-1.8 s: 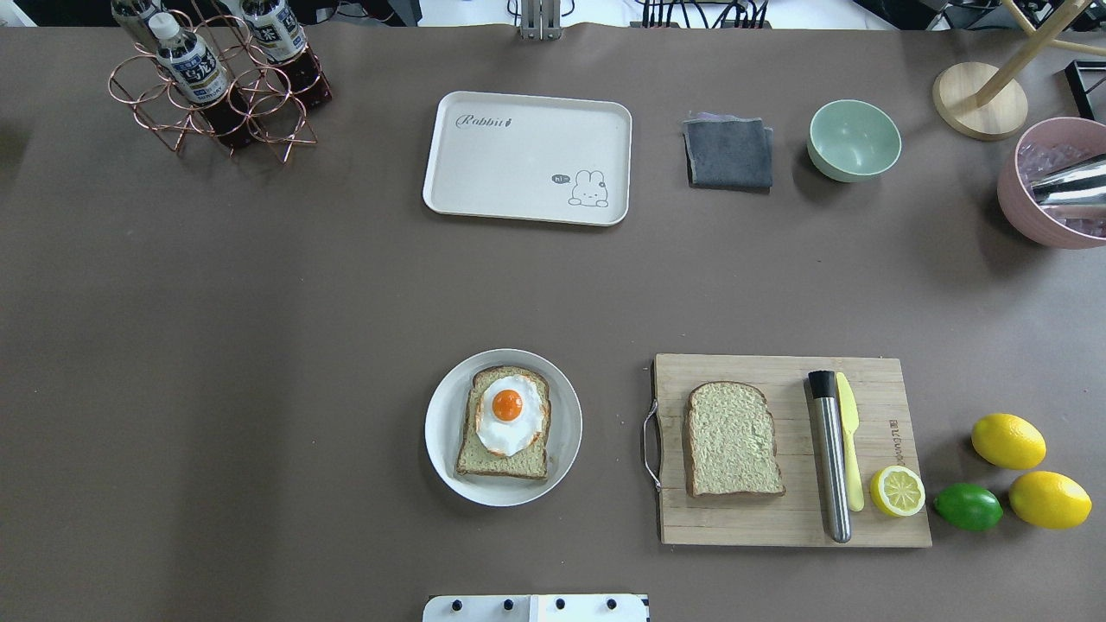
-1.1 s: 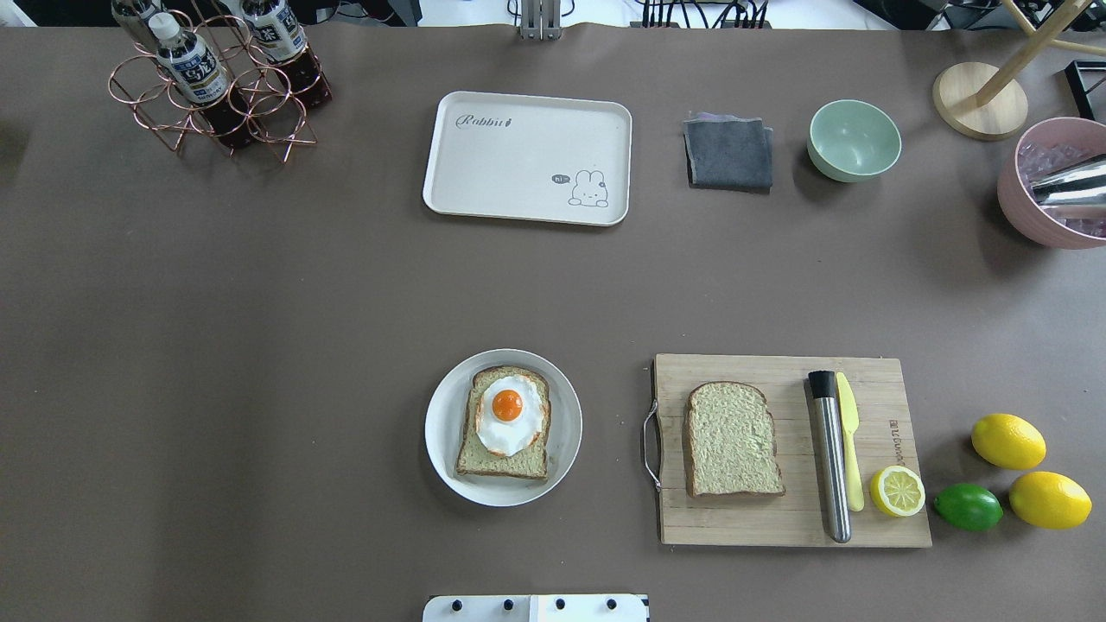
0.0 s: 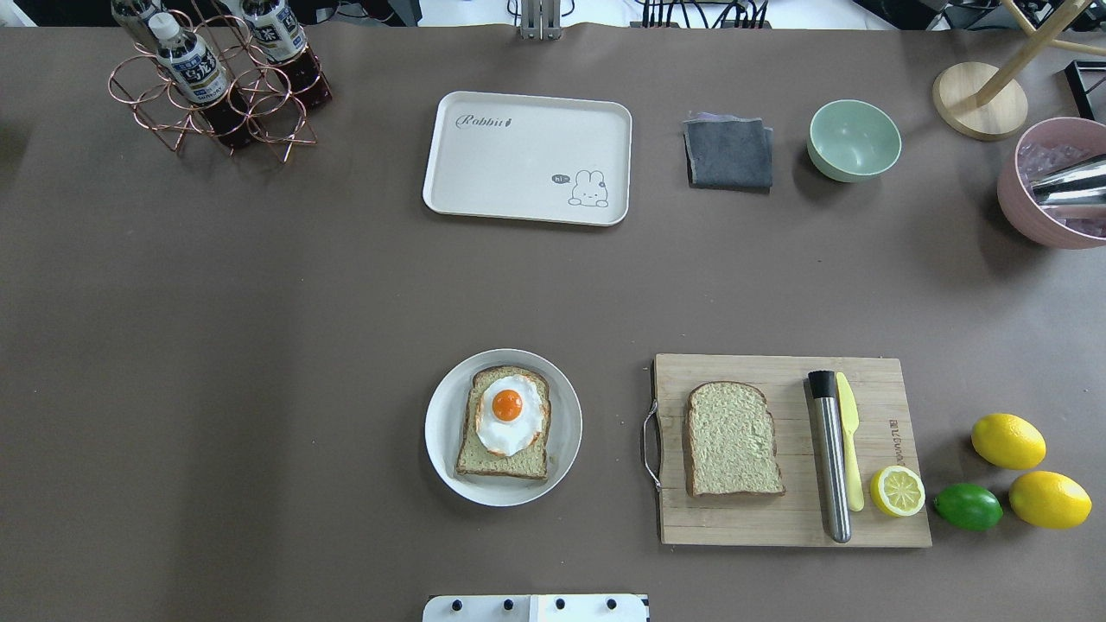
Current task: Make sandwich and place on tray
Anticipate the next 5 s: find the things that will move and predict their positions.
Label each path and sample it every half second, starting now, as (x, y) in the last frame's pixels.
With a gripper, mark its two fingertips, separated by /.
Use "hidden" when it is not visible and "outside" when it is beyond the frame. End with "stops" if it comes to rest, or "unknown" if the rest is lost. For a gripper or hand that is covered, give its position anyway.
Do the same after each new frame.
plain bread slice: (733, 439) (733, 439) (733, 439) (733, 439) (733, 439) (733, 439) (733, 439) (733, 439) (730, 441) (727, 443) (693, 443)
robot's right gripper: outside outside (1048, 313)/(1104, 307) (931, 325)/(986, 324) (840, 350)/(895, 350) (757, 393)/(812, 395) (731, 429)/(785, 432) (737, 440)/(786, 443) (738, 444)/(778, 446) (748, 446)/(757, 447) (722, 442)/(732, 442)

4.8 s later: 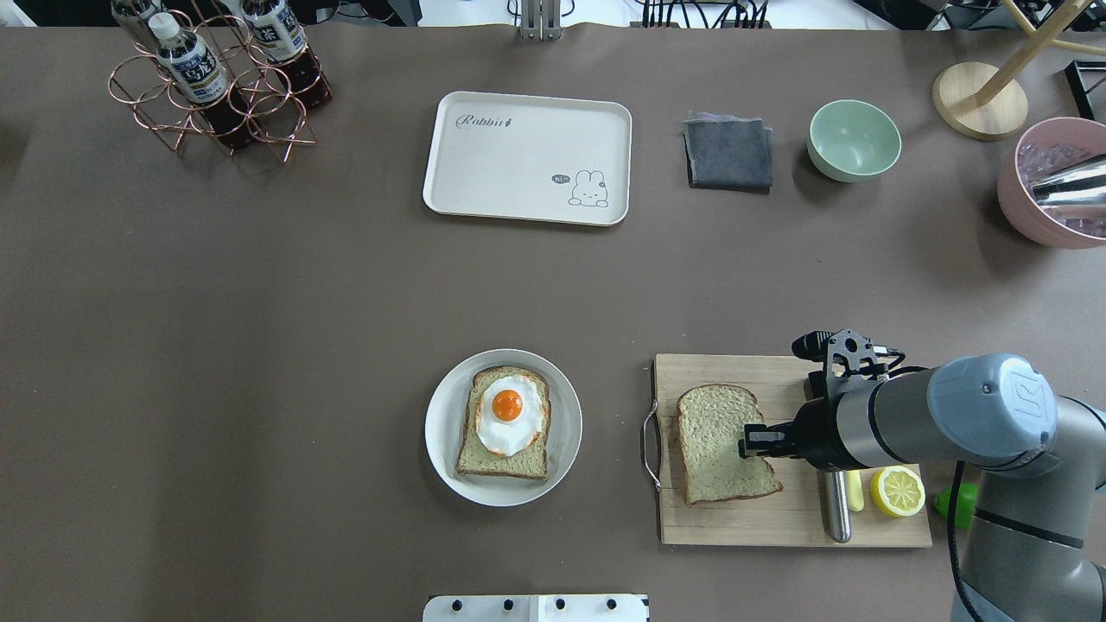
plain bread slice: (726, 444) (659, 441) (592, 438) (525, 436) (507, 428) stops
robot's left gripper: outside outside outside outside outside outside outside outside outside outside/(21, 316) (146, 349)/(203, 339)
robot's right gripper: (741, 446)/(750, 447) (685, 434)/(694, 435) (598, 440)/(605, 441) (545, 438)/(552, 439) (523, 430)/(530, 431) (526, 427)/(533, 428) (521, 425)/(544, 429) (507, 403)/(572, 415) (556, 351)/(620, 366) (655, 315)/(718, 323) (752, 303)/(812, 304)

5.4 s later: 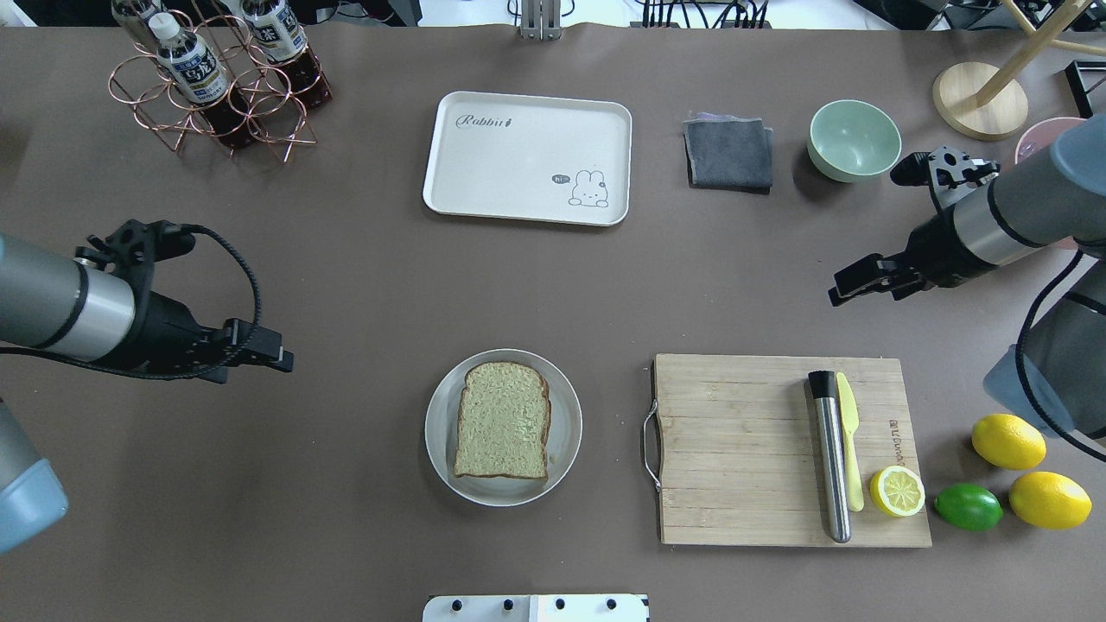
plain bread slice: (503, 420) (503, 420) (503, 420) (503, 420) (503, 420) (503, 420) (501, 419) (509, 403) (510, 366) (509, 292) (508, 218)
bread slice with fried egg: (505, 423) (505, 423) (505, 423) (505, 423) (505, 423) (504, 423) (503, 421) (511, 407) (511, 370) (510, 296) (509, 223)
round white plate: (503, 427) (503, 427) (503, 427) (503, 427) (503, 427) (503, 427) (502, 424) (509, 409) (510, 373) (507, 300) (504, 228)
robot's left gripper: (230, 373)/(290, 363) (333, 415)/(402, 407) (379, 440)/(446, 435) (390, 420)/(448, 421) (409, 421)/(446, 422) (416, 423)/(441, 424) (429, 425)/(434, 425) (435, 406)/(437, 406) (437, 377)/(439, 376) (430, 306)/(432, 306) (430, 229)/(431, 229)
robot's right gripper: (832, 299)/(889, 293) (914, 302)/(969, 292) (1006, 322)/(1061, 311) (1048, 336)/(1104, 323) (1053, 336)/outside (1054, 336)/outside (1056, 334)/outside (1056, 331)/outside (1058, 325)/outside stops

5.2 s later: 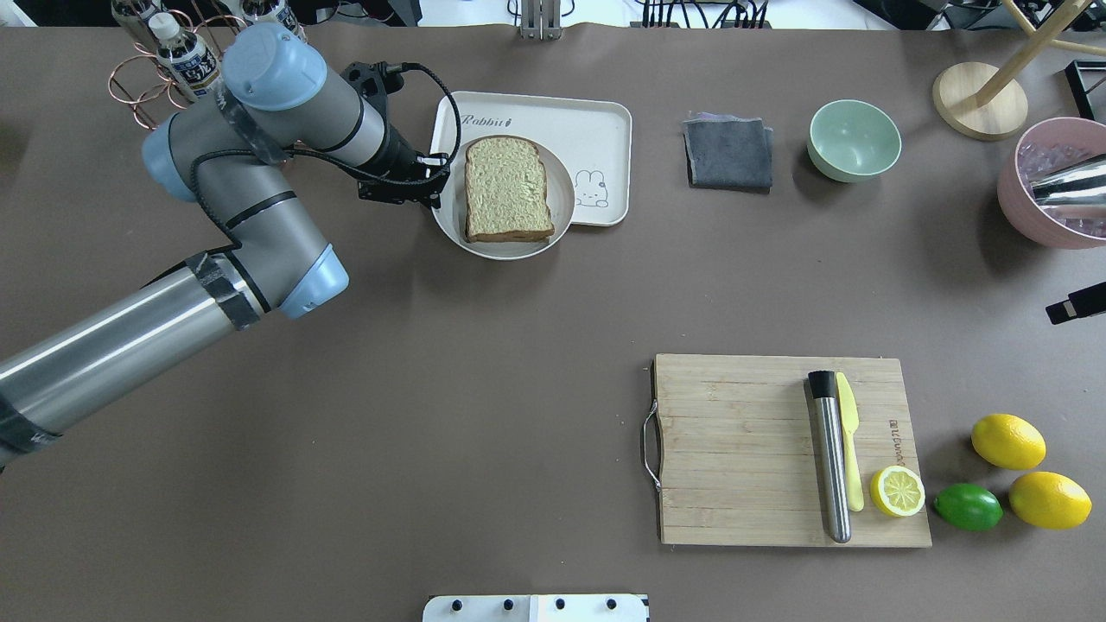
plain bread slice: (508, 187) (518, 158) (522, 146) stops
bread slice with fried egg: (508, 192) (518, 164) (522, 151) stops
round white plate: (503, 197) (513, 169) (518, 157) stops
robot's left gripper: (437, 205)/(439, 205) (454, 175)/(456, 174) (456, 163)/(458, 163) (456, 157)/(461, 156) (433, 157)/(478, 146) (348, 207)/(408, 195) (206, 247)/(277, 251) outside/(64, 270) outside outside outside
robot's right gripper: (1053, 315)/outside (1052, 313)/outside (1051, 312)/(1104, 300) (1049, 313)/(1103, 301) (1043, 313)/(1097, 300) (1036, 314)/(1091, 301) (1046, 315)/(1104, 302) (1077, 328)/outside outside outside outside

